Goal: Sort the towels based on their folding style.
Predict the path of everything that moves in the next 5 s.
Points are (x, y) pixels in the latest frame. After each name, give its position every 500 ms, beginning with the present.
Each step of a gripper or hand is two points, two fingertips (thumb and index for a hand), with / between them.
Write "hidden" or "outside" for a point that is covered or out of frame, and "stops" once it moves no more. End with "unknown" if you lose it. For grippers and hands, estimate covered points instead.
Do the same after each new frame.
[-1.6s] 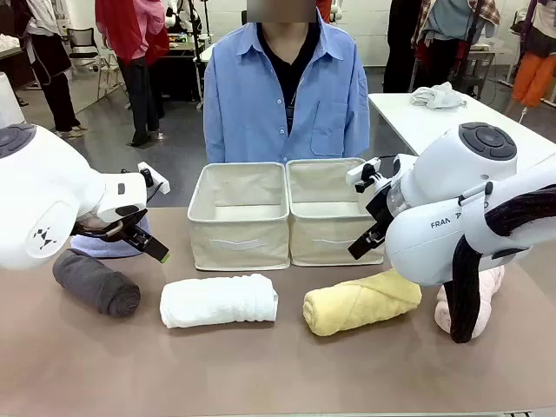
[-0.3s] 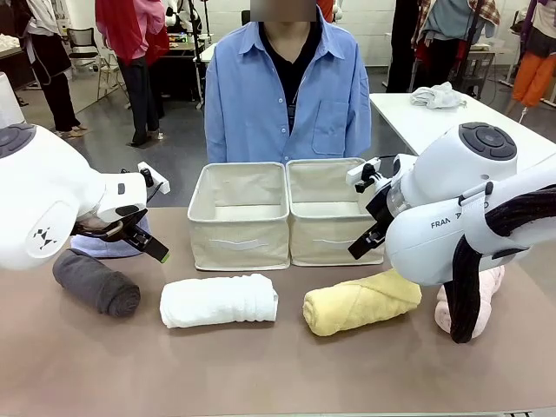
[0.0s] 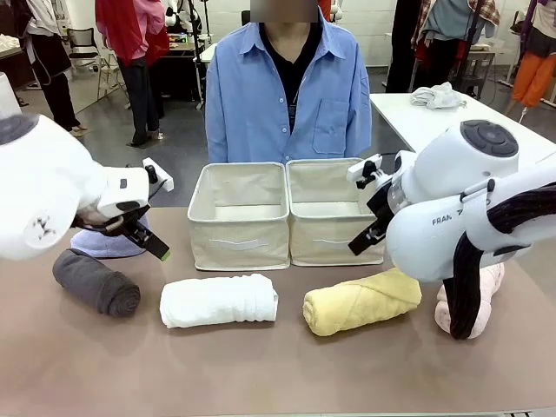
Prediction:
hand on the right: outside outside outside outside outside outside outside outside outside (321, 150)/(327, 158) (332, 215)/(348, 234)
robot's left gripper: (167, 258)/(140, 238) (138, 179)/(112, 158) (117, 129)/(89, 106) (119, 134)/(92, 112) (84, 112)/(85, 100) outside/(27, 89) outside/(12, 116) outside outside stops
robot's right gripper: (384, 234)/(355, 253) (422, 163)/(383, 177) (445, 111)/(398, 128) (445, 119)/(399, 135) (472, 115)/(457, 120) (533, 118)/outside (539, 132)/outside (545, 116)/outside (551, 99)/outside stops

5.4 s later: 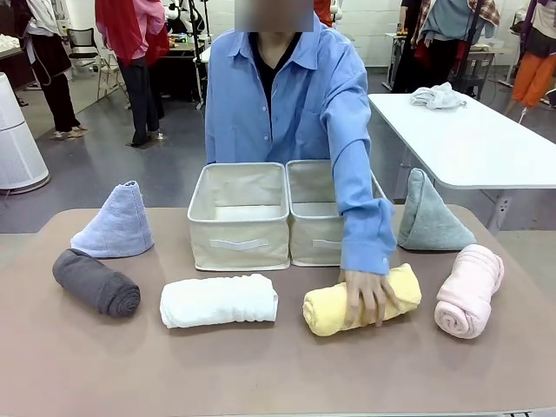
yellow rolled towel: (362, 301) (349, 256) (331, 182) (330, 179) (328, 200) stops
blue triangular folded towel: (116, 226) (116, 226) (116, 226) (116, 226) (116, 226) (116, 226) (116, 227) (113, 221) (96, 189) (84, 153) (90, 134)
hand on the right: (341, 283)/(349, 324) (343, 243)/(340, 268) (328, 171)/(320, 186) (325, 170)/(317, 187) (310, 199)/(311, 215) (299, 203)/(315, 217) (299, 200)/(315, 217) (303, 187)/(310, 203) (294, 139)/(295, 148) outside outside
robot's left gripper: outside (28, 132)/(59, 126) (96, 172)/(118, 158) (117, 192)/(132, 175) (119, 208)/(135, 190) (123, 211)/(134, 199) (126, 212)/(132, 204) (127, 210)/(129, 206) (101, 156)/(104, 152) (84, 108)/(88, 104) (88, 111)/(92, 108)

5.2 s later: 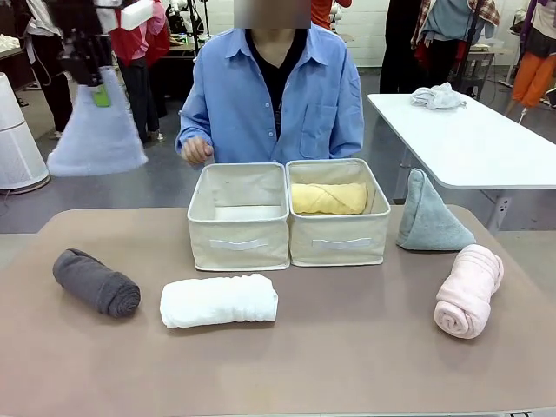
blue triangular folded towel: (97, 131) hidden hidden hidden hidden (27, 151) (33, 150) (37, 149) (82, 148) (141, 148) (133, 159)
dark gray rolled towel: (96, 283) (95, 285) (94, 286) (137, 225) (258, 156) (326, 177) (332, 207) stops
hand on the left: (211, 152)/(204, 159) (164, 212)/(140, 230) (116, 273)/(76, 301) (144, 206)/(122, 234) (255, 142)/(258, 162) (329, 173)/(334, 186) (338, 202)/(342, 215) (315, 134)/(315, 143) (283, 90)/(280, 99) (281, 98)/(279, 106) (262, 160)/(264, 177)
hand on the right: outside outside outside outside (335, 144)/(334, 154) (335, 152)/(336, 158) (335, 156)/(337, 162) outside outside outside outside
robot's left gripper: (108, 105)/(112, 101) (48, 105)/(54, 102) outside outside outside outside (38, 117)/(43, 113) (35, 116)/(39, 111) (86, 121)/(91, 116) (151, 116)/(154, 112) (156, 134)/(159, 131)

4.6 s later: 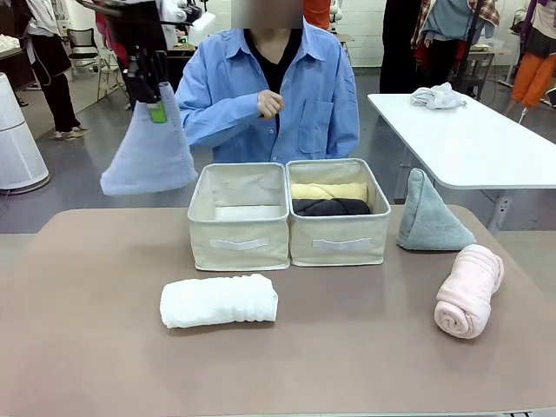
blue triangular folded towel: (152, 149) (129, 162) (37, 167) (0, 169) (0, 165) (42, 147) (105, 126) (137, 128) (169, 131) (197, 143) (224, 162)
white rolled towel: (219, 301) (219, 301) (219, 301) (241, 243) (305, 171) (338, 176) (337, 214) (335, 216) stops
hand on the left: (281, 100)/(281, 108) (257, 175)/(260, 195) (239, 256)/(237, 280) (243, 223)/(245, 249) (301, 152)/(309, 169) (337, 164)/(346, 177) (342, 206)/(348, 219) (352, 207)/(350, 221) (362, 208)/(353, 223) (364, 210)/(351, 224) (360, 213)/(346, 225)
hand on the right: outside outside outside outside outside outside (352, 154)/(356, 159) (342, 155)/(348, 159) (333, 156)/(340, 160) (328, 156)/(335, 160) (325, 155)/(332, 160)
robot's left gripper: (160, 120)/(163, 116) (122, 132)/(126, 128) outside outside outside outside/(8, 109) (132, 95)/(137, 92) (175, 100)/(179, 97) (176, 101)/(180, 98) (239, 118)/(242, 114) (266, 147)/(269, 144)

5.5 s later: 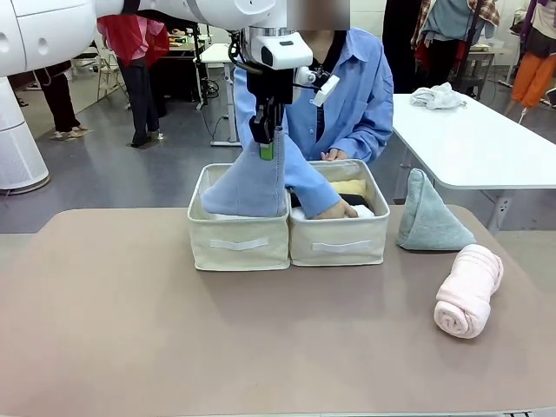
blue triangular folded towel: (250, 181) (247, 197) (246, 211) (247, 218) (249, 219) stops
hand on the left: (356, 215)/(341, 226) (368, 215)/(355, 226) (367, 216)/(351, 227) (364, 217)/(344, 227) (349, 173)/(334, 183) (325, 114)/(318, 123) (308, 109)/(303, 117) (290, 104)/(288, 111) (283, 100)/(283, 108) (292, 100)/(292, 108) (299, 99)/(298, 108)
robot's left gripper: (269, 158)/(272, 154) (266, 174)/(269, 171) (256, 194)/(259, 191) (258, 208)/(262, 204) (255, 207)/(263, 198) (253, 206)/(266, 191) (224, 180)/(247, 167) (102, 153)/(133, 134) (72, 181)/(98, 158) (71, 181)/(97, 158) (3, 127)/(37, 112)

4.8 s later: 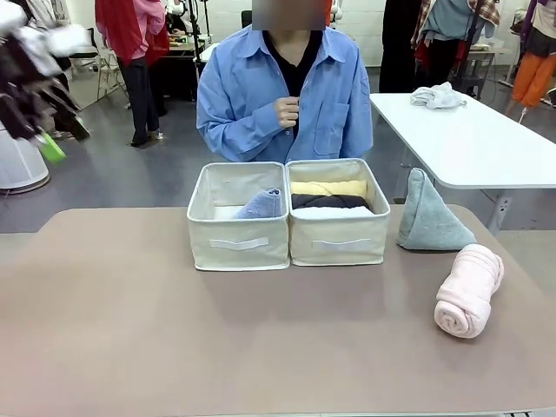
pink rolled towel: (469, 291) (469, 291) (469, 291) (469, 291) (469, 291) (470, 290) (424, 222) (345, 109) (328, 185) (330, 204) (331, 205)
hand on the left: (298, 99)/(297, 108) (301, 100)/(300, 109) (295, 97)/(295, 106) (293, 96)/(292, 105) (296, 99)/(295, 107) (304, 103)/(301, 111) (303, 105)/(301, 113) (297, 105)/(295, 114) (300, 122)/(299, 129) (300, 142)/(314, 145) (294, 155)/(301, 163)
hand on the right: outside (306, 135)/(303, 143) (284, 146)/(280, 155) (342, 127)/(350, 134) (417, 189)/(445, 203) (455, 258)/(492, 285) (423, 201)/(442, 223) (361, 99)/(351, 112) (341, 176)/(333, 187) (341, 204)/(345, 220) (302, 190)/(314, 206)
robot's left gripper: (60, 161)/(86, 143) outside outside outside stops
robot's right gripper: (553, 99)/outside (553, 99)/outside outside (468, 104)/(485, 110) (523, 117)/(532, 140) outside outside outside outside outside outside

